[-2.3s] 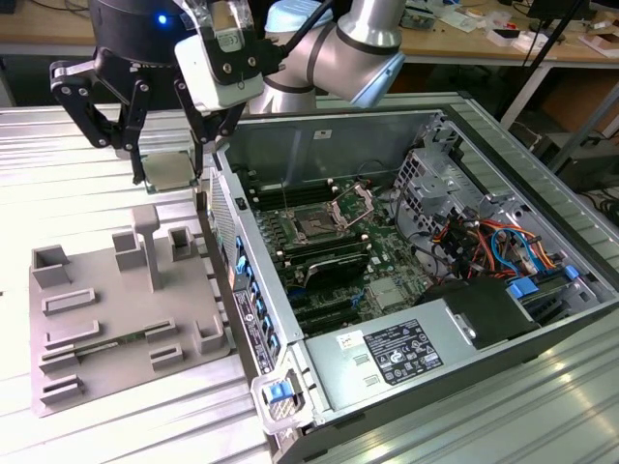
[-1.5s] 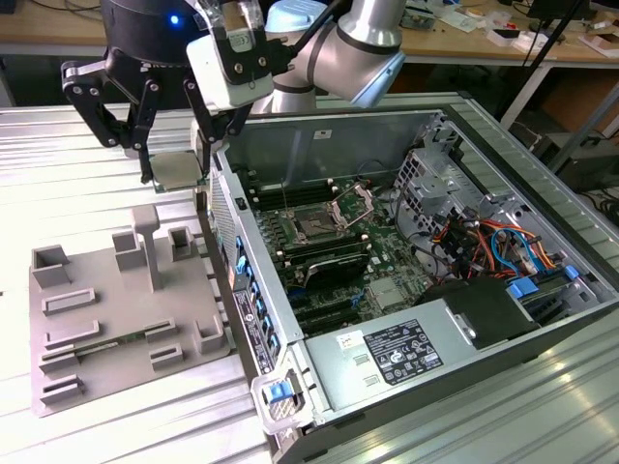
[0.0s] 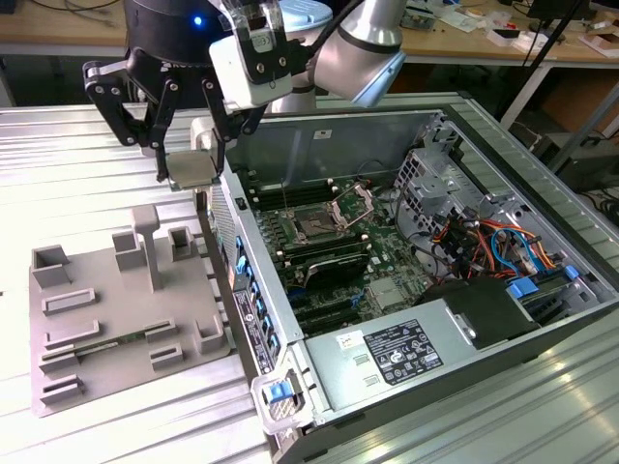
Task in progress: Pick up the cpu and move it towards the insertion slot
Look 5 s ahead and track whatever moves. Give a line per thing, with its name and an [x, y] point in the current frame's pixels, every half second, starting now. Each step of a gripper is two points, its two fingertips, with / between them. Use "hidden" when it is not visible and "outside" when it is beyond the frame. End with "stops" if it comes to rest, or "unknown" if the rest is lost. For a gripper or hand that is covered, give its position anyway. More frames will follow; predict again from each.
square silver CPU chip: [191, 170] [195, 169] [201, 169] [206, 168] [211, 168] [215, 167] [220, 167] [224, 166] [228, 166] [233, 165] [239, 164]
gripper: [215, 167]/[167, 173] [219, 166]/[171, 172] [223, 166]/[176, 172] [229, 165]/[182, 171] [234, 165]/[187, 171] [238, 164]/[192, 170] [242, 164]/[197, 169] [246, 163]/[202, 169] [249, 163]/[205, 169] [254, 163]/[210, 168] [259, 162]/[215, 168]

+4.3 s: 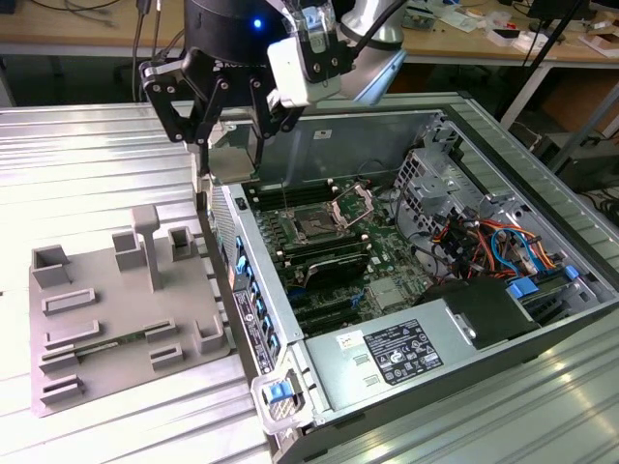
square silver CPU chip: [231, 165] [237, 165] [244, 164] [254, 163] [265, 162] [274, 161] [279, 160] [283, 160] [290, 160] [296, 159] [302, 158]
gripper: [252, 163]/[207, 168] [257, 162]/[214, 168] [261, 162]/[218, 167] [276, 160]/[233, 166] [288, 159]/[247, 164] [292, 158]/[252, 164] [297, 158]/[257, 163] [300, 158]/[260, 163] [306, 157]/[266, 162] [312, 156]/[273, 161] [316, 156]/[278, 161]

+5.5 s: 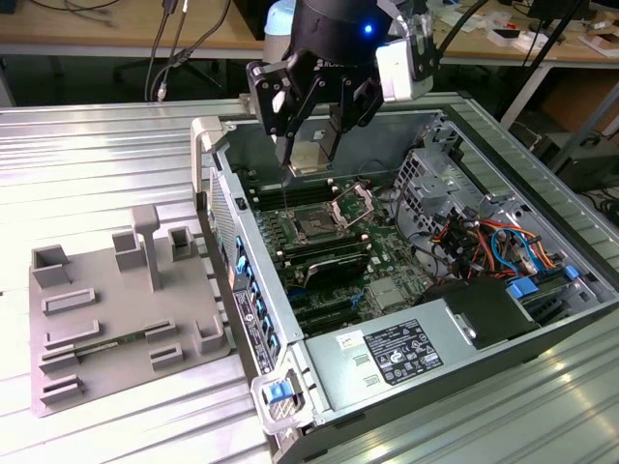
square silver CPU chip: [309, 158] [313, 157] [317, 157] [321, 157] [325, 156] [328, 156] [332, 155] [334, 155] [338, 155] [341, 154] [345, 154]
gripper: [323, 155]/[286, 160] [329, 155]/[291, 159] [332, 154]/[295, 159] [335, 154]/[299, 159] [339, 154]/[302, 158] [342, 153]/[306, 158] [346, 153]/[310, 158] [348, 153]/[313, 157] [351, 152]/[316, 157] [355, 152]/[320, 156] [358, 152]/[324, 156]

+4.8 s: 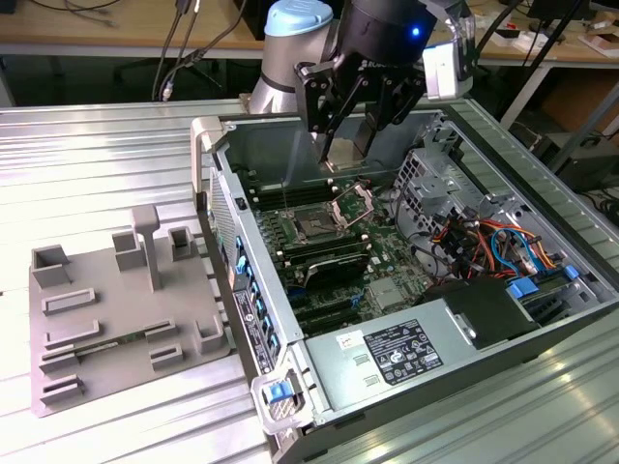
square silver CPU chip: [343, 154] [347, 154] [350, 154] [353, 153] [356, 153] [359, 153] [362, 152] [365, 152] [368, 152] stops
gripper: [357, 152]/[322, 156] [360, 151]/[326, 156] [364, 151]/[329, 155] [367, 151]/[333, 155] [370, 150]/[336, 155] [372, 150]/[338, 155] [374, 150]/[341, 154] [376, 150]/[343, 154] [379, 150]/[346, 154] stops

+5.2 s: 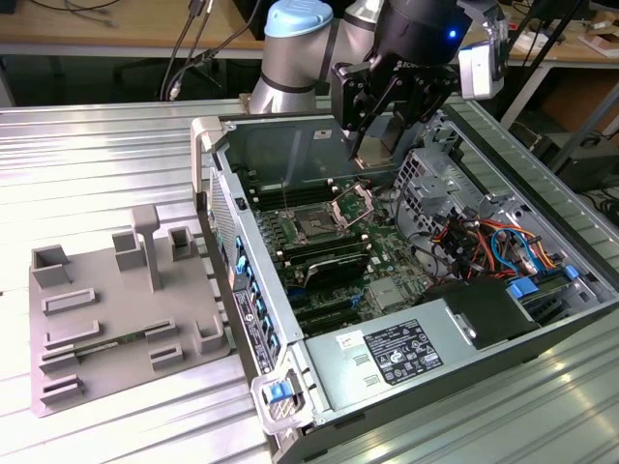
square silver CPU chip: [373, 152] [375, 151] [378, 151] [380, 151] [382, 151] [385, 151] [387, 150] [390, 150] [392, 150] stops
gripper: [384, 149]/[351, 153] [386, 149]/[354, 153] [388, 149]/[356, 153] [390, 148]/[358, 153] [392, 148]/[361, 152] [395, 148]/[363, 152] [398, 148]/[366, 152] [400, 147]/[369, 151] [402, 147]/[370, 151] stops

